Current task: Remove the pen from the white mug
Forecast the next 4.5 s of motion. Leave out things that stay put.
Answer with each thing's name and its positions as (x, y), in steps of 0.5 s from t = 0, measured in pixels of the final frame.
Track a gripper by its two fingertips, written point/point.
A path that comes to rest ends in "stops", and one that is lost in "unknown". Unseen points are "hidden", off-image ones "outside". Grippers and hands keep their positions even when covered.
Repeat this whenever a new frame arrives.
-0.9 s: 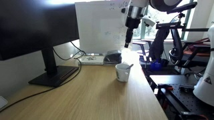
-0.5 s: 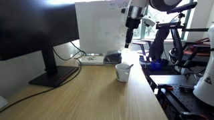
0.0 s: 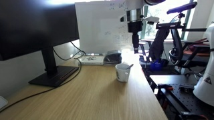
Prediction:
black and gray marker pen: (126, 70) (126, 70) (126, 70) (126, 70) (126, 70) (126, 69) (127, 68) (124, 73) (118, 84) (113, 95)
gripper: (135, 49)/(136, 54) (127, 59)/(127, 61) (123, 64)/(122, 66) (123, 62)/(122, 65) (125, 63)/(125, 66) (127, 69)/(127, 71) (127, 70)/(127, 71) (130, 63)/(130, 63) (127, 53)/(127, 54) (109, 81)/(109, 82)

